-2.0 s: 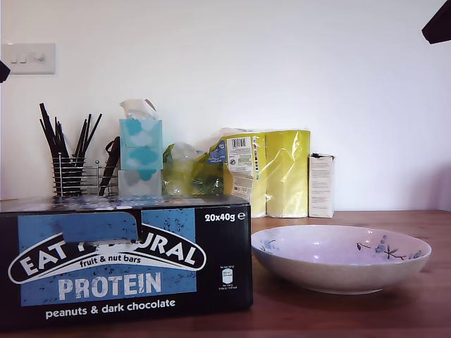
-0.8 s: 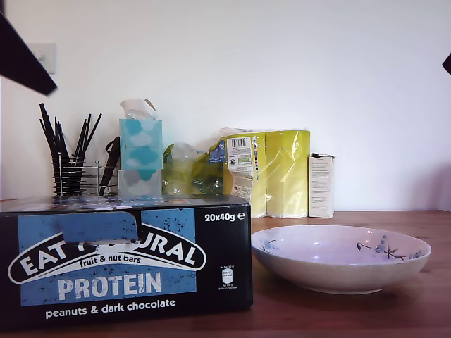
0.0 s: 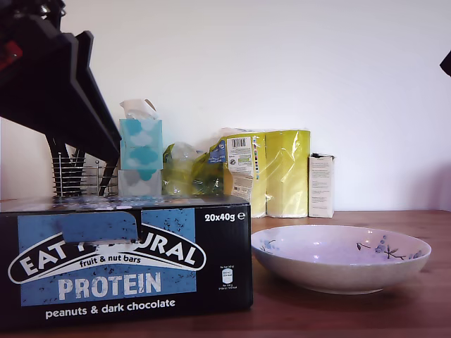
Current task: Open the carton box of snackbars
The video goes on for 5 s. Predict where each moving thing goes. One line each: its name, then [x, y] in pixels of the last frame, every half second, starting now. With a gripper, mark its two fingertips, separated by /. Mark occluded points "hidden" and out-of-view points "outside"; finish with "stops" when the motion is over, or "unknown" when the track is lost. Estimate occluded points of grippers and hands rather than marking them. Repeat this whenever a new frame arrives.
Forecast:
black and blue snack bar carton: [116, 258] [116, 258] [116, 258] [116, 258] [116, 258] [117, 254] [120, 236] [122, 217] [120, 223] [118, 230] [118, 230]
left gripper: [114, 161]/[119, 141] [133, 190]/[131, 158] [123, 217]/[118, 176] [114, 225]/[111, 183] [117, 226]/[113, 183] [113, 226]/[116, 189] [118, 186]/[121, 160] [124, 146]/[125, 130] [111, 113]/[109, 105] [99, 140]/[95, 133] [110, 189]/[104, 180]
right gripper: [443, 69]/[447, 72] [440, 66]/[445, 69] [438, 63]/[443, 66] [436, 60]/[441, 63] [435, 59]/[440, 62] [434, 58]/[439, 60] stops

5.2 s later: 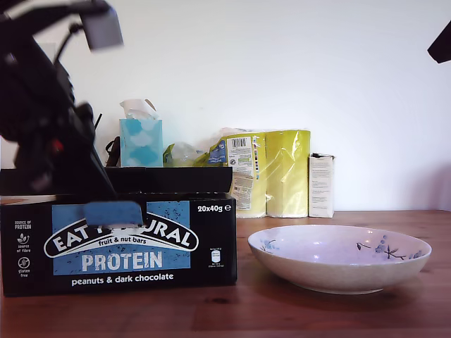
black and blue snack bar carton: [118, 230] [120, 221] [122, 212] [125, 201] [127, 195] [128, 201] [126, 214] [123, 228] [121, 236] [128, 223] [128, 221]
left gripper: [117, 206]/[111, 194] [124, 186]/[118, 175] [131, 166]/[126, 156] [132, 127]/[127, 120] [126, 105]/[121, 99] [148, 117]/[148, 111] [160, 143]/[163, 136] [154, 172]/[157, 165] [151, 190]/[154, 185] [154, 159]/[157, 154] [111, 85]/[114, 81]
right gripper: [432, 55]/[437, 58] [432, 55]/[437, 58] [431, 54]/[436, 58] [423, 40]/[428, 44] outside outside outside outside outside outside outside

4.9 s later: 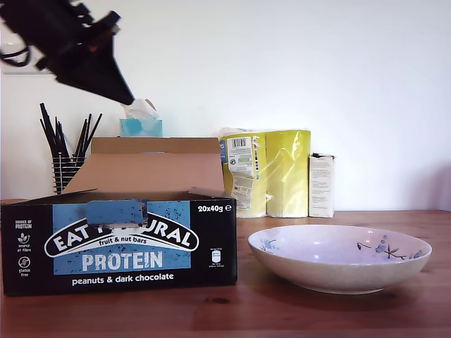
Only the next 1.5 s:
left gripper: [128, 104]/[132, 99] [41, 13]/[44, 6] outside outside

